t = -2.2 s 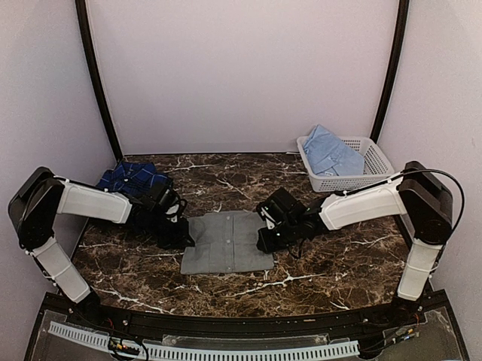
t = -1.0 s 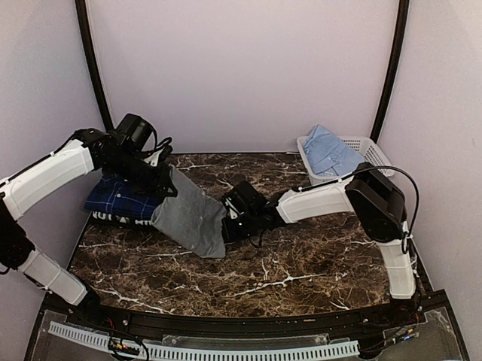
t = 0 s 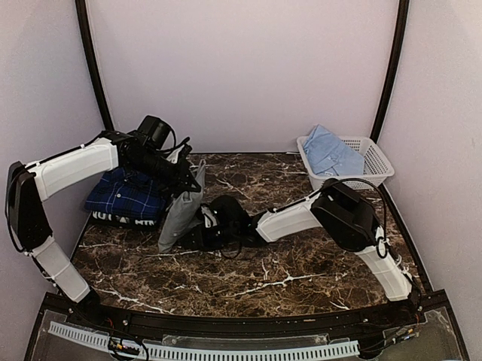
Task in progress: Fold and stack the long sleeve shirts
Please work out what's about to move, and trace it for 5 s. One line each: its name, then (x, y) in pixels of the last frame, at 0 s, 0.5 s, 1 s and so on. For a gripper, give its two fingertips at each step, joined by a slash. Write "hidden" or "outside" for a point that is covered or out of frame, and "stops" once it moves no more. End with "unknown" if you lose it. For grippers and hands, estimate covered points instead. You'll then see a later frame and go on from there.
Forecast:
grey button-up shirt: (183, 208) (186, 207) (188, 205) (194, 202) (200, 200) (221, 229) (233, 241) stops
robot's left gripper: (199, 191)/(200, 190) (198, 191)/(199, 191) (195, 187)/(196, 187) (200, 186)/(201, 185) (208, 197)/(209, 197) (241, 235)/(242, 235) (258, 240)/(274, 238) (208, 192)/(224, 187) (187, 212)/(205, 210) (188, 231)/(202, 229) (199, 252)/(203, 252)
robot's right gripper: (184, 244)/(190, 245) (211, 234)/(218, 236) (201, 225)/(204, 226) (186, 213)/(189, 215) (195, 200)/(200, 205) (216, 181)/(222, 187) (236, 171)/(246, 178) (266, 182)/(278, 187) (274, 228)/(289, 231) (273, 239)/(284, 241) (275, 230)/(277, 230)

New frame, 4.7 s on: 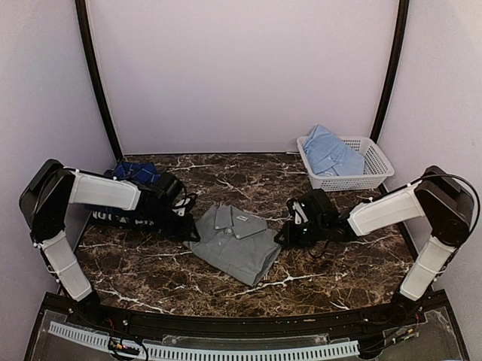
grey button-up shirt: (233, 243) (236, 245) (236, 245) (236, 245) (236, 245) (237, 245) (238, 245) (238, 245) (248, 244) (275, 237) (296, 232)
robot's left gripper: (194, 241)/(200, 240) (190, 263)/(204, 262) (197, 238)/(207, 237) (194, 249)/(202, 247) (191, 241)/(198, 239) (197, 269)/(203, 268) (196, 270)/(201, 269) (188, 249)/(194, 248) (184, 243)/(190, 242) (184, 238)/(190, 237) (177, 233)/(183, 232)
robot's right gripper: (275, 239)/(280, 240) (269, 212)/(278, 212) (259, 223)/(265, 223) (272, 257)/(276, 257) (269, 236)/(275, 237) (264, 230)/(269, 231) (269, 228)/(280, 229) (273, 246)/(287, 246) (280, 246)/(280, 246) (314, 230)/(314, 230) (338, 228)/(338, 228)

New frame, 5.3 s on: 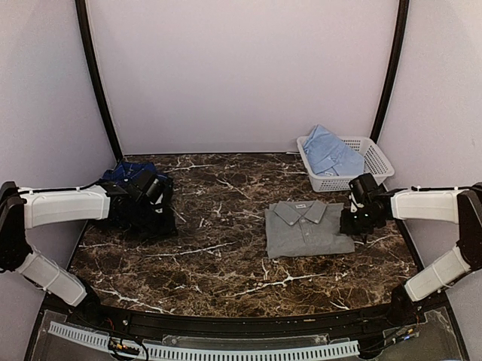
blue plaid shirt: (130, 191) (130, 191) (130, 191) (130, 191) (130, 191) (138, 194) (155, 202) (179, 212) (194, 219) stops
black shirt with white lettering: (131, 204) (131, 204) (131, 204) (131, 204) (131, 204) (139, 208) (158, 218) (182, 229) (195, 235) stops
robot's left gripper: (171, 235)/(177, 234) (161, 235)/(167, 233) (144, 232)/(155, 225) (145, 230)/(155, 223) (148, 231)/(158, 226) (162, 227)/(163, 227) (182, 235)/(183, 235) (219, 250)/(220, 250) (235, 262)/(244, 261) (268, 238)/(283, 237) (262, 234)/(276, 234)
robot's right gripper: (345, 228)/(346, 228) (339, 214)/(364, 218) (344, 181)/(368, 189) (347, 168)/(371, 175) (349, 159)/(370, 165) (347, 157)/(367, 163) (337, 166)/(356, 170) (331, 180)/(350, 183) (333, 190)/(353, 196) (340, 204)/(359, 210) (341, 223)/(356, 227)

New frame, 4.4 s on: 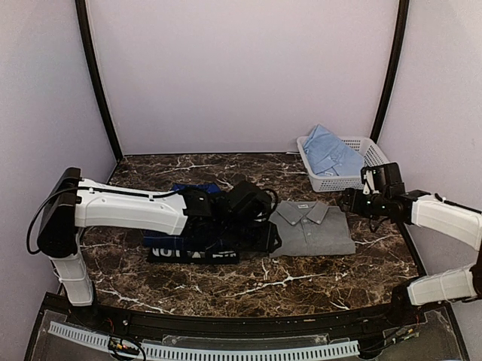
grey button-up shirt: (310, 229) (310, 229) (310, 229) (307, 225) (301, 208) (250, 204) (199, 204) (188, 213) stops
robot's left gripper: (265, 243)/(279, 243) (260, 233)/(274, 233) (271, 235)/(281, 234) (279, 234)/(280, 233) (275, 199)/(276, 199) (222, 196)/(223, 196) (165, 189)/(165, 189) (152, 217)/(157, 215) (142, 214)/(153, 211) (155, 189)/(175, 184) (219, 194)/(248, 192)
robot's right gripper: (339, 201)/(359, 207) (342, 220)/(357, 225) (338, 225)/(345, 228) (341, 218)/(341, 219) (332, 201)/(333, 201) (281, 195)/(281, 195) (220, 191)/(221, 191) (221, 208)/(226, 209) (232, 213)/(241, 213) (244, 208)/(263, 207) (287, 183)/(315, 187)

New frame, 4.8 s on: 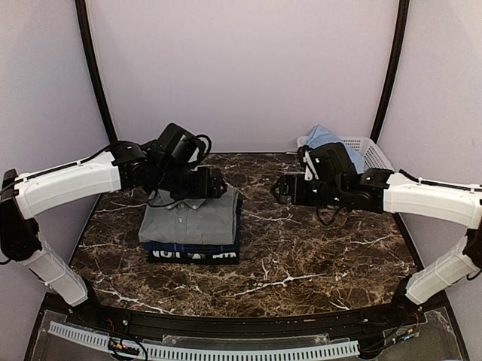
grey button-up shirt: (190, 215) (190, 215) (190, 215) (184, 216) (154, 222) (124, 228) (102, 232) stops
blue plaid shirt: (194, 221) (194, 221) (194, 221) (188, 222) (159, 230) (130, 237) (108, 242) stops
black shirt with white lettering: (195, 235) (195, 235) (195, 235) (190, 236) (161, 243) (132, 249) (111, 253) stops
robot's left gripper: (198, 192)/(226, 189) (247, 200)/(277, 200) (252, 220)/(280, 222) (243, 223)/(271, 224) (212, 229)/(240, 229) (168, 238)/(197, 236) (155, 239)/(183, 236) (174, 213)/(202, 211) (188, 177)/(216, 176) (186, 162)/(214, 159) (185, 159)/(214, 157)
robot's right gripper: (272, 189)/(300, 192) (305, 178)/(333, 185) (309, 180)/(337, 187) (305, 184)/(334, 191) (299, 188)/(328, 194) (295, 191)/(324, 196) (293, 193)/(321, 198) (293, 190)/(322, 195) (294, 181)/(323, 184) (291, 165)/(320, 168) (290, 165)/(320, 167)

